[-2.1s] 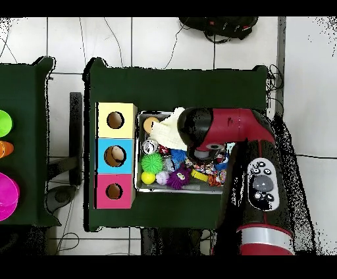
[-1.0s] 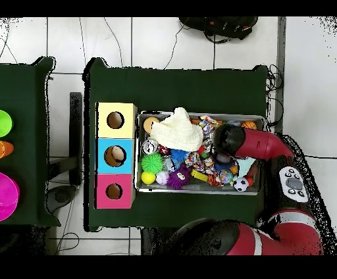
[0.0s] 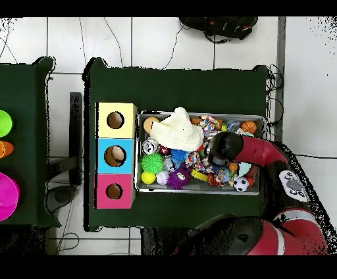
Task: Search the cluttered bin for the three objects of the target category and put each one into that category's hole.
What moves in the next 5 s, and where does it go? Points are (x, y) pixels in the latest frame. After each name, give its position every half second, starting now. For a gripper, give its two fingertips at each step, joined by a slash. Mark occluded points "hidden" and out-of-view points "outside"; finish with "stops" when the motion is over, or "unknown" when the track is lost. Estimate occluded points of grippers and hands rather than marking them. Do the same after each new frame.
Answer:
crushed silver can: (210, 142) (210, 142) (210, 142) (210, 142) (210, 142) (210, 142) (210, 142) (209, 137) (206, 130) (208, 129) (213, 136)
blue spiky ball: (217, 162) (217, 162) (217, 162) hidden hidden hidden hidden hidden hidden (216, 149) hidden
polka-dot pouch: (209, 124) (209, 124) (209, 124) (209, 124) (209, 123) (209, 123) (208, 121) (203, 118) (198, 115) (198, 115) hidden
gripper: (211, 154)/(220, 157) (210, 154)/(219, 157) (208, 154)/(217, 156) (210, 151)/(219, 151) (208, 149)/(217, 146) (208, 148)/(217, 146) (207, 147)/(216, 143) (202, 140)/(210, 135) (198, 131)/(198, 131) (197, 133)/(197, 133) (192, 158)/(192, 158)

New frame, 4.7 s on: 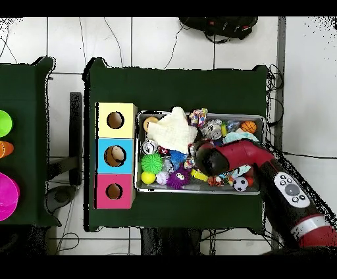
crushed silver can: (212, 131) (213, 139) (214, 142) stops
gripper: (196, 143)/(196, 143) (191, 161)/(191, 161) (190, 160)/(190, 160) (196, 158)/(196, 158) (197, 144)/(197, 144) (191, 132)/(198, 132) (188, 131)/(197, 130) (186, 134)/(196, 134) (185, 137)/(196, 136) (188, 132)/(198, 130) (198, 129)/(208, 128)

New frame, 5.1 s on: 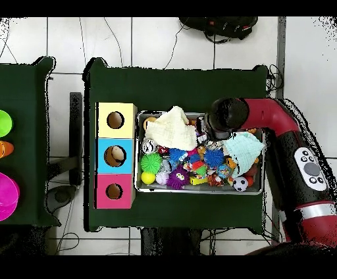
red and green spiky ball: (199, 168) (199, 168) (199, 168) (199, 168) hidden hidden (203, 173) (202, 171) (197, 162) (196, 158) (197, 158)
gripper: (199, 130)/(209, 129) (216, 139)/(226, 138) (225, 164)/(235, 162) (214, 170)/(224, 167) (191, 162)/(200, 158) (190, 166)/(199, 163) (196, 168)/(205, 166) (198, 163)/(207, 161) (190, 151)/(199, 149) (190, 149)/(199, 148) (192, 148)/(198, 147)

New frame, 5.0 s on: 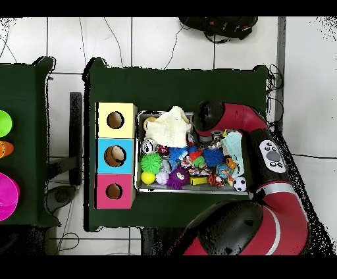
red and green spiky ball: (197, 158) (197, 156) (197, 155) (198, 156) (197, 154) (198, 153) (197, 152) (188, 154) (182, 163) (179, 171) (173, 175)
gripper: (191, 148)/(199, 147) (197, 145)/(197, 145) (198, 144)/(198, 144) (197, 145)/(197, 145) (196, 143)/(196, 143) (197, 142)/(197, 142) (197, 140)/(197, 140) (187, 140)/(187, 140) (181, 147)/(181, 147) (179, 158)/(179, 158) (171, 163)/(171, 163)

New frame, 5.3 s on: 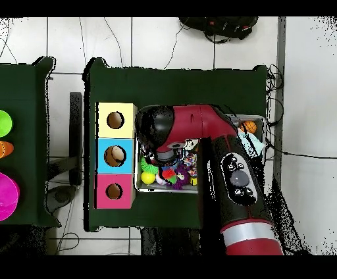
red and green spiky ball: (169, 176) (170, 179) (176, 167) stops
gripper: (168, 163)/(168, 163) (166, 168)/(168, 167) (163, 170)/(174, 168) (163, 170)/(175, 168) (165, 169)/(176, 167) (173, 158)/(184, 156) (186, 148)/(197, 147) (195, 137)/(206, 136) (197, 129)/(209, 126) (192, 116)/(203, 112) (200, 115)/(212, 112)

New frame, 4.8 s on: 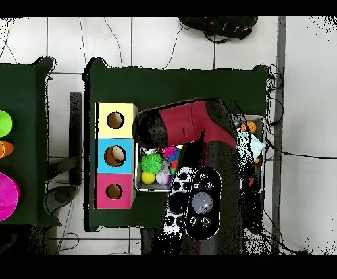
gripper: (194, 111)/(206, 108) (209, 123)/(221, 121) (211, 143)/(222, 142) (195, 145)/(205, 143) (193, 151)/(203, 150) (205, 154)/(215, 155) (207, 156)/(217, 157) (197, 156)/(207, 156) (198, 159)/(208, 160) (208, 159)/(218, 160) (209, 158)/(218, 160)

